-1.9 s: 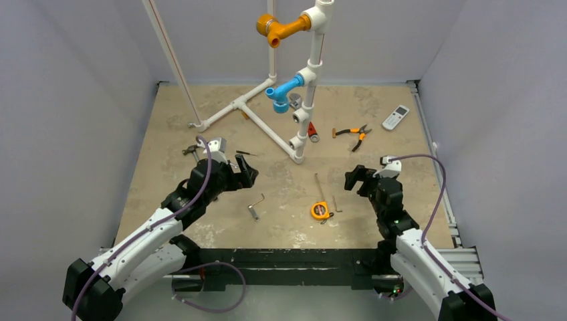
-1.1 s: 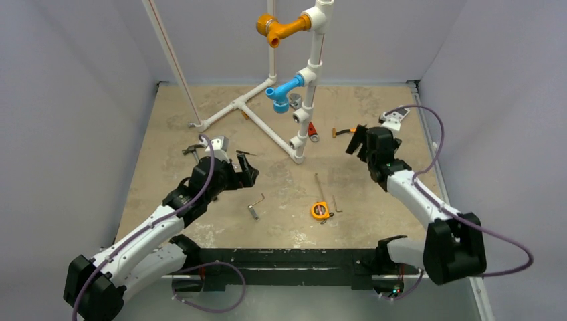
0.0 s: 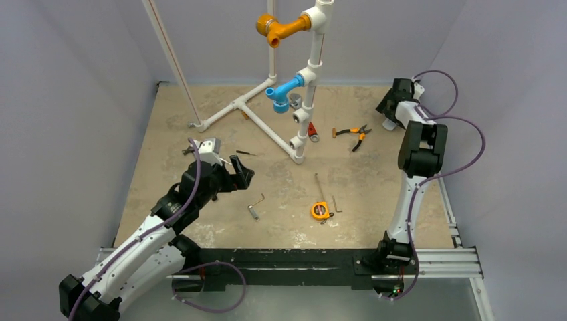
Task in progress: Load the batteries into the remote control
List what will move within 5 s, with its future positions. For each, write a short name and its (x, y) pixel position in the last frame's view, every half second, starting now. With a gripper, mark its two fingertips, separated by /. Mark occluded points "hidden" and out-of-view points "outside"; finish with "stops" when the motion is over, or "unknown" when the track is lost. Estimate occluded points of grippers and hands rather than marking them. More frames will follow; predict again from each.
white remote control: (396, 117) (394, 128) (362, 141) (315, 184) (287, 182) (277, 180) (277, 179) (278, 185) (279, 187) (280, 186) (279, 182)
robot's left gripper: (229, 172)/(252, 171) (228, 172)/(251, 170) (230, 171)/(253, 168) (244, 162)/(263, 157) (256, 166)/(273, 164) (264, 168)/(276, 166) (270, 167)/(272, 167) (272, 171)/(274, 172) (276, 173)/(277, 175) (278, 170)/(279, 172) (269, 160)/(281, 165)
robot's right gripper: (384, 113)/(402, 125) (389, 128)/(397, 133) (357, 143)/(367, 147) (315, 195)/(323, 191) (282, 193)/(290, 187) (273, 189)/(280, 182) (273, 188)/(280, 179) (287, 177)/(301, 159) (286, 201)/(285, 186) (284, 201)/(283, 195) (291, 183)/(293, 179)

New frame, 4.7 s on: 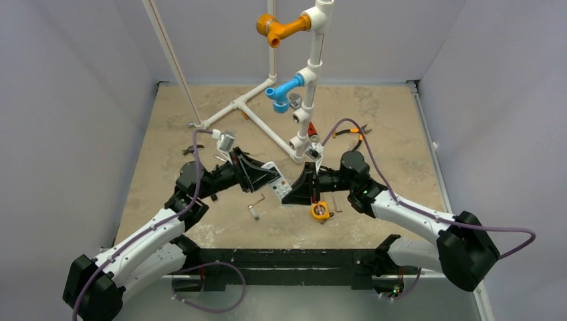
robot's left gripper: (276, 168)/(279, 173) (265, 156)/(279, 152) (260, 167)/(276, 154) (264, 166)/(274, 158) (266, 166)/(274, 160) (268, 166)/(275, 160) (268, 165)/(275, 160) (273, 165)/(279, 160) (273, 166)/(279, 164) (278, 166)/(280, 167) (279, 167)/(282, 167)
robot's right gripper: (283, 198)/(283, 196) (291, 180)/(295, 177) (287, 181)/(291, 177) (281, 177)/(285, 173) (282, 175)/(285, 171) (279, 179)/(283, 174) (280, 178)/(284, 173) (275, 183)/(287, 169) (285, 182)/(300, 162) (282, 191)/(291, 172) (278, 193)/(287, 174)

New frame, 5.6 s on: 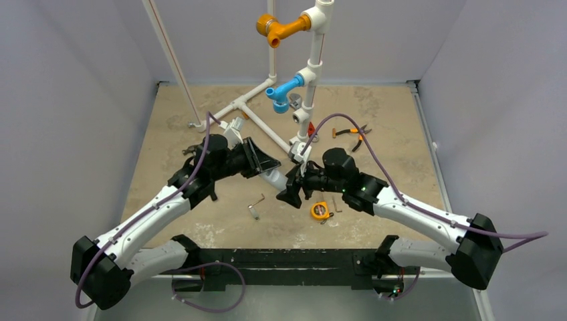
white remote control: (276, 178) (277, 175) (278, 171) (277, 168) (279, 168) (280, 176) (284, 183) (288, 186) stops
grey battery cover: (282, 183) (282, 180) (283, 177) (283, 175) (285, 175) (286, 184) (289, 193) (293, 196) stops
robot's left gripper: (277, 164)/(280, 163) (277, 164)/(280, 163) (277, 163)/(283, 159) (280, 164)/(284, 162) (280, 163)/(283, 161) (278, 166)/(281, 166) (283, 178)/(286, 179) (288, 178)/(290, 178) stops
robot's right gripper: (276, 196)/(285, 176) (277, 192)/(283, 180) (279, 187)/(286, 177) (279, 184)/(286, 174) (278, 184)/(288, 172) (292, 180)/(306, 158) (302, 201)/(306, 177) (299, 208)/(298, 188) (298, 208)/(297, 188) stops

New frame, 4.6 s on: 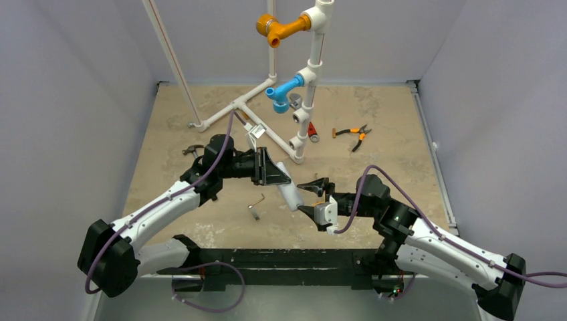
grey battery cover: (293, 197) (293, 197) (293, 197) (295, 198) (296, 200) (297, 200) (298, 198) (300, 202) (316, 224) (333, 248) (339, 255)
robot's right gripper: (298, 206)/(297, 186) (296, 204)/(296, 186) (298, 204)/(298, 185) (299, 205)/(299, 186) (301, 206)/(301, 186) (302, 207)/(303, 187) (302, 208)/(304, 183) (299, 198)/(309, 174) (300, 199)/(309, 180) (313, 190)/(332, 181) (333, 230)/(352, 232)

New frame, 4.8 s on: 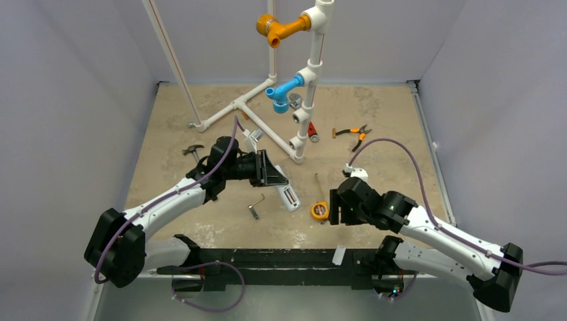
white remote control: (286, 188) (286, 189) (286, 190) (287, 191) (288, 192) (288, 192) (287, 192) (287, 192) (280, 190) (252, 183) (235, 187)
grey battery cover: (339, 255) (337, 255) (336, 255) (336, 256) (336, 256) (334, 255) (332, 254) (332, 244) (329, 224) (314, 208) (303, 200)
robot's left gripper: (285, 181)/(288, 181) (285, 182)/(288, 182) (285, 184)/(288, 183) (287, 185)/(289, 184) (287, 185)/(289, 185) (286, 186)/(289, 186) (287, 186)/(289, 185) (287, 186)/(289, 185) (281, 184)/(284, 183) (244, 176)/(248, 175) (224, 181)/(229, 180)
robot's right gripper: (329, 217)/(349, 216) (334, 241)/(350, 245) (329, 242)/(341, 246) (333, 249)/(347, 253) (332, 250)/(344, 253) (331, 252)/(338, 253) (334, 251)/(335, 251) (333, 241)/(334, 241) (333, 220)/(334, 220) (310, 203)/(311, 203) (301, 196)/(302, 195)

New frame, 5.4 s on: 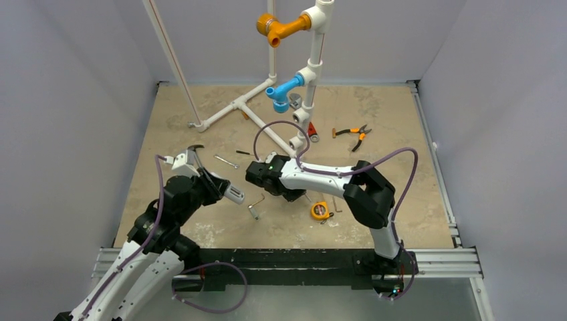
robot's right gripper: (305, 190)/(306, 189) (306, 193)/(306, 192) (297, 199)/(299, 197) (291, 205)/(295, 201) (286, 187)/(293, 183) (283, 186)/(292, 182) (262, 179)/(270, 175) (235, 151)/(243, 145) (236, 127)/(249, 120) (238, 120)/(252, 117) (238, 122)/(252, 120)

